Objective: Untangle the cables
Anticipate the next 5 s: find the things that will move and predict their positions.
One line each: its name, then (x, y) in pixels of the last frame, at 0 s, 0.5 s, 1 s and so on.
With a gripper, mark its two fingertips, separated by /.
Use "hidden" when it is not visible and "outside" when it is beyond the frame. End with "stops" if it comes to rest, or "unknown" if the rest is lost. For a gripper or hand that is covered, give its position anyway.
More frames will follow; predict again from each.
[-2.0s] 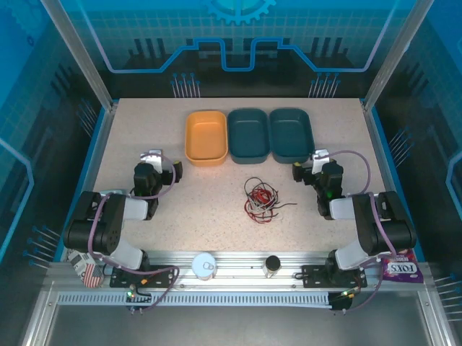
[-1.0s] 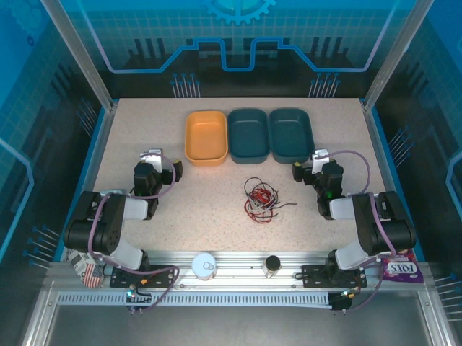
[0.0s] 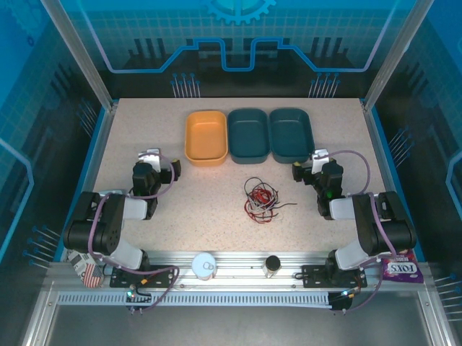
robot's left gripper: (150, 160)/(174, 160) (137, 159)/(163, 155) (169, 160)/(191, 160) (219, 185)/(239, 185) (237, 196)/(254, 196) (244, 195)/(257, 194) (245, 194)/(256, 193) (244, 194)/(258, 192) (243, 195)/(261, 194) (246, 196)/(261, 194) (251, 195)/(255, 194)
robot's right gripper: (298, 163)/(322, 160) (300, 154)/(328, 153) (294, 172)/(318, 171) (278, 192)/(292, 191) (269, 190)/(278, 189) (270, 189)/(273, 189) (268, 186)/(269, 186) (272, 184)/(273, 184) (272, 189)/(280, 189) (273, 193)/(278, 193) (270, 194)/(270, 194)

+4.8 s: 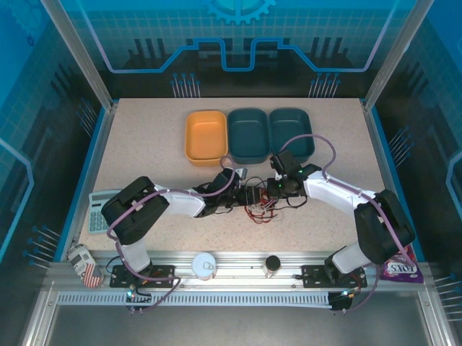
black cable: (262, 194) (248, 192) (247, 188) (247, 187) (248, 187) (251, 183) (255, 177) (260, 171) (268, 166) (271, 162) (274, 159)
black cable: (265, 198) (250, 197) (247, 193) (248, 194) stops
red cables: (261, 205) (245, 203) stops
white cables: (260, 205) (244, 204) (245, 200) stops
robot's left gripper: (250, 196)/(259, 195) (235, 191)/(239, 190) (222, 188)/(235, 187) (219, 189)/(236, 188) (225, 192)/(243, 191) (224, 198)/(243, 195) (224, 198)/(242, 195) (224, 198)/(242, 195) (223, 197)/(242, 194) (223, 198)/(241, 195) (219, 181)/(237, 183)
robot's right gripper: (273, 192)/(273, 192) (261, 192)/(262, 192) (253, 178)/(253, 178) (254, 178)/(255, 178) (253, 179)/(253, 179) (258, 176)/(258, 176) (265, 166)/(265, 166) (274, 154)/(275, 154) (285, 139)/(286, 139) (290, 128)/(291, 128) (286, 137)/(287, 137)

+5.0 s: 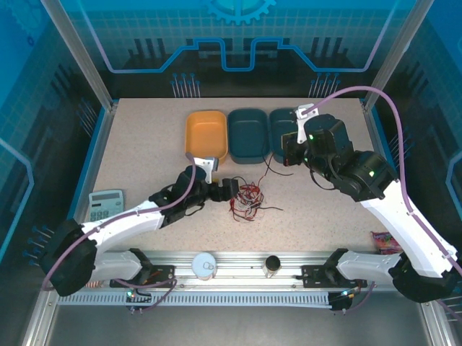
black cable: (274, 159) (273, 157) (272, 156) (282, 145) (292, 131) (292, 126) (290, 131) (288, 136) (286, 141) stops
robot's left gripper: (219, 181)/(237, 183) (246, 186)/(259, 198) (257, 193)/(258, 194) (252, 195)/(259, 201) (237, 186)/(254, 200) (212, 182)/(233, 192) (203, 184)/(226, 191) (195, 185)/(219, 190) (194, 186)/(217, 189) (195, 188)/(218, 189) (191, 190)/(213, 186)
robot's right gripper: (286, 137)/(287, 137) (284, 138)/(285, 138) (285, 138)/(286, 138) (300, 127)/(300, 127) (302, 112)/(303, 112) (300, 104)/(300, 104) (294, 112)/(295, 112) (291, 127)/(291, 127) (290, 132)/(297, 131) (289, 133)/(300, 132) (251, 168)/(262, 165)

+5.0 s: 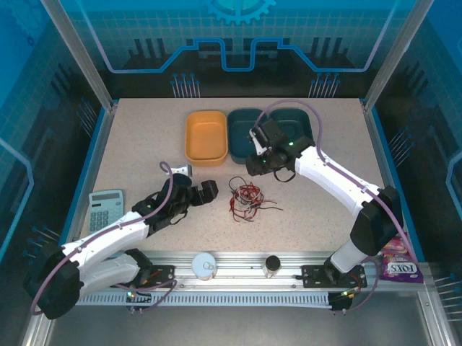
black cable: (250, 196) (250, 196) (250, 196) (250, 196) (249, 196) (247, 192) (246, 187) (246, 184) (245, 182) (249, 175) (256, 169)
red cables: (247, 200) (247, 200) (247, 200) (247, 200) (247, 200) (246, 200) (240, 200) (239, 202) (237, 203) (236, 201) (234, 199)
white cables: (248, 200) (248, 200) (248, 200) (248, 200) (248, 200) (245, 200) (240, 197) (239, 197) (238, 196) (236, 195) (234, 195)
robot's left gripper: (191, 190)/(213, 186) (190, 192)/(212, 187) (190, 194)/(212, 188) (190, 194)/(212, 189) (190, 195)/(212, 190) (192, 196)/(214, 191) (199, 195)/(220, 191) (205, 192)/(225, 191) (213, 188)/(230, 187) (220, 185)/(226, 184) (213, 191)/(217, 190)
robot's right gripper: (252, 168)/(262, 165) (244, 180)/(251, 178) (243, 184)/(248, 182) (241, 182)/(246, 180) (243, 181)/(243, 181) (240, 175)/(240, 175) (244, 168)/(244, 168) (247, 165)/(247, 165) (246, 165)/(246, 165) (252, 163)/(253, 162) (273, 157)/(274, 157)

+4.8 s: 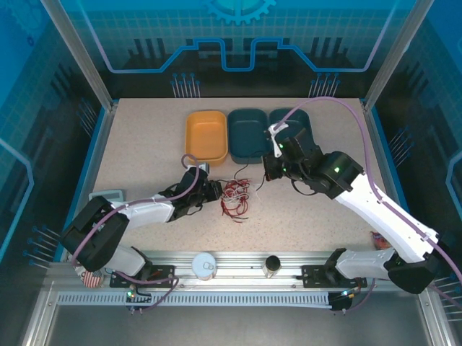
black cable: (253, 168) (261, 170) (269, 172) (276, 173) (277, 166) (277, 159) (269, 157) (273, 152) (300, 140) (303, 137) (299, 129)
red cables: (235, 199) (234, 200) (233, 201) (233, 201) (240, 200) (250, 197) (248, 197) (246, 196) stops
white cables: (234, 194) (234, 196) (234, 198) (235, 200) (241, 200) (250, 200) stops
robot's left gripper: (216, 188)/(220, 187) (210, 193)/(215, 192) (207, 195)/(211, 194) (205, 194)/(212, 193) (203, 193)/(213, 192) (201, 191)/(223, 190) (225, 184)/(247, 187) (232, 186)/(239, 186) (226, 192)/(231, 192) (222, 192)/(233, 192) (212, 183)/(235, 183)
robot's right gripper: (267, 158)/(267, 158) (284, 156)/(284, 155) (293, 155)/(294, 155) (300, 163)/(301, 163) (298, 148)/(299, 148) (292, 137)/(293, 137) (280, 133)/(281, 132) (284, 132)/(284, 131) (311, 125)/(312, 125) (324, 120)/(325, 120) (308, 103)/(309, 102)

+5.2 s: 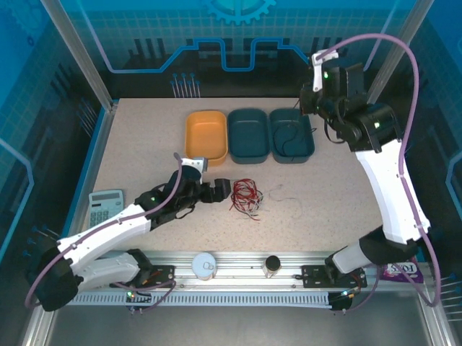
black cable: (300, 123) (297, 113) (297, 119) (295, 125) (293, 131) (294, 139) (295, 142) stops
robot's left gripper: (204, 183)/(227, 184) (189, 188)/(214, 188) (184, 189)/(209, 188) (181, 191)/(206, 190) (179, 192)/(204, 190) (179, 193)/(205, 191) (179, 193)/(205, 192) (180, 194)/(205, 192) (188, 193)/(212, 190) (189, 194)/(212, 188) (181, 196)/(203, 187)
robot's right gripper: (310, 87)/(311, 87) (314, 75)/(315, 75) (309, 82)/(310, 82) (303, 94)/(304, 94) (299, 105)/(300, 105) (295, 122)/(296, 122) (293, 130)/(298, 129) (298, 121)/(308, 120) (268, 164)/(278, 162) (248, 194)/(256, 190) (239, 195)/(244, 191)

